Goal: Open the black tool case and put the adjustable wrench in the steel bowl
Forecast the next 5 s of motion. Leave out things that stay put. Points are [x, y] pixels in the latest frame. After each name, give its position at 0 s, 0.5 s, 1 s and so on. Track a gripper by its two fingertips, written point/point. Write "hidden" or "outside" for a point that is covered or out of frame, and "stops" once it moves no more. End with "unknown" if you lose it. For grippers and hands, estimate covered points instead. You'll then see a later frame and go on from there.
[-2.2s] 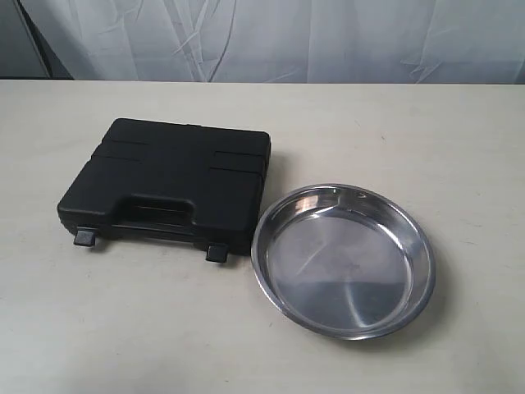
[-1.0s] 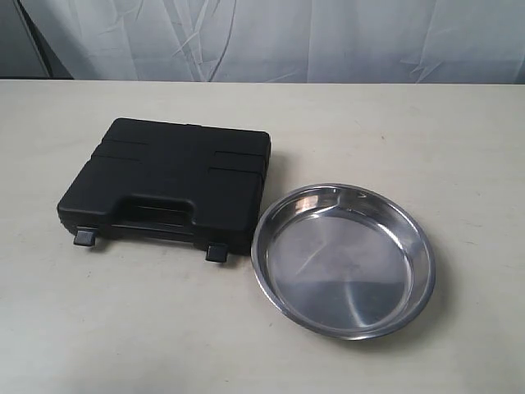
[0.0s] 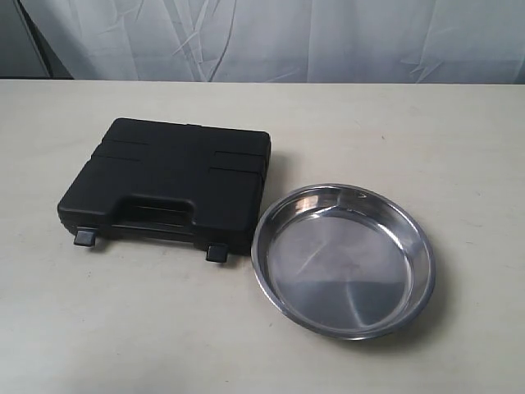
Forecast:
robot's right gripper: outside outside [293, 123]/[293, 123] [156, 201]/[168, 168] [143, 243]/[151, 208] [148, 254]/[155, 221] [143, 244]/[150, 211] [143, 243]/[150, 210] [143, 242]/[150, 209] [148, 253]/[155, 220] [151, 244]/[155, 230]

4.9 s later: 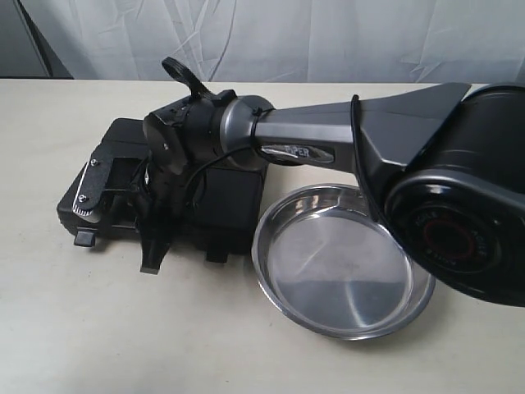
black tool case: [167, 186] [165, 187] [162, 188] [159, 188] [156, 185] [155, 189] [153, 190] [150, 185] [148, 178] [148, 171] [152, 161]
robot's right gripper: [152, 244]/[155, 230] [151, 244]/[155, 231] [154, 244]/[157, 230] [148, 242]/[151, 229] [144, 239]/[147, 226] [144, 239]/[148, 226] [145, 242]/[149, 229] [145, 215]/[147, 201] [145, 198]/[146, 184] [150, 186]/[150, 173] [144, 160]/[144, 146]

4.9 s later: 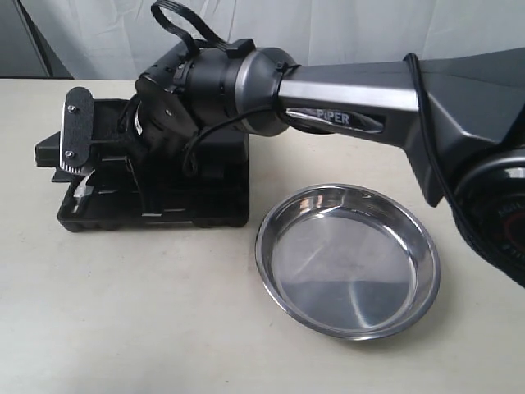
black tool case: [148, 166] [169, 141] [191, 116] [210, 104] [192, 116] [156, 150] [159, 189] [167, 213] stops
adjustable wrench with black handle: hidden hidden [205, 136] [220, 129] [200, 134] [170, 172] [162, 211] [160, 233] stops
robot's right gripper: [145, 169]/[145, 155] [135, 109]/[134, 98] [173, 40]/[174, 29] [200, 40]/[202, 30] [166, 64]/[167, 54] [127, 71]/[127, 59] [147, 55]/[147, 55] [173, 85]/[173, 85] [212, 160]/[212, 160] [293, 141]/[293, 141] [300, 145]/[300, 145]

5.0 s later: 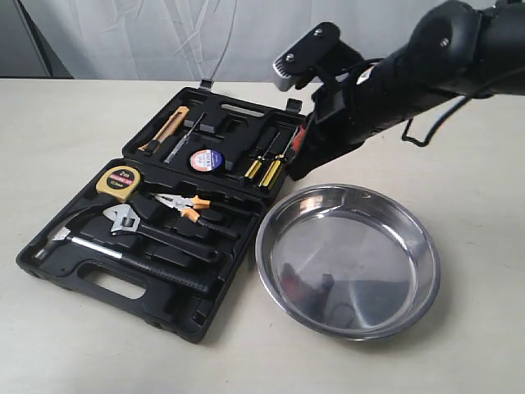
robot's right gripper: [300, 145]/[300, 145] [191, 234]/[191, 234] [123, 132]/[123, 132] [203, 74]/[203, 74] [213, 90]/[213, 90] [164, 117]/[164, 117] [31, 71]/[31, 71] [147, 169]/[147, 169] [213, 209]/[213, 209] [114, 159]/[114, 159] [203, 114]/[203, 114]

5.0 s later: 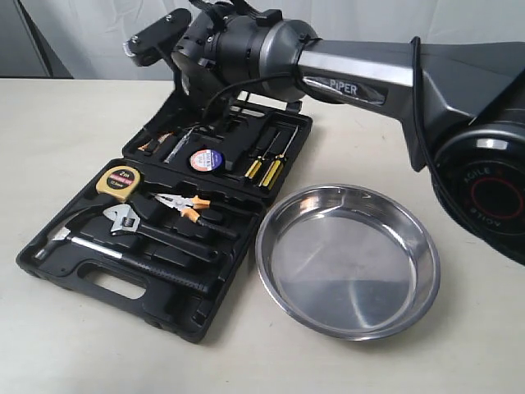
adjustable wrench with black handle: [160, 233] [160, 233] [160, 233] [160, 233] [160, 233] [160, 233] [159, 230] [153, 214] [148, 203] [163, 190] [235, 181]
robot's right gripper: [203, 114]/[203, 114] [198, 211]/[198, 211] [105, 166]/[105, 166] [153, 245]/[170, 230] [147, 232]/[172, 209] [143, 249]/[164, 221] [150, 244]/[160, 230] [147, 228]/[158, 213] [138, 215]/[149, 200] [151, 201]/[162, 187] [214, 190]/[226, 177]

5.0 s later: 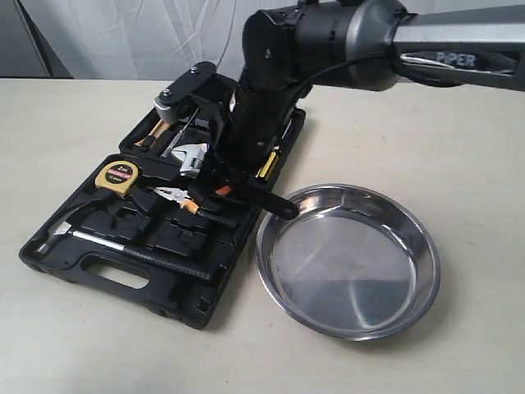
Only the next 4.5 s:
adjustable wrench with black handle: [235, 181] [297, 215] [322, 237] [340, 253] [342, 271] stops
robot's right gripper: [214, 190]/[226, 177] [273, 216]/[287, 204] [318, 244]/[332, 233] [319, 253]/[334, 242] [315, 253]/[338, 236] [318, 233]/[323, 229] [350, 132]/[350, 132] [433, 99]/[433, 99] outside outside

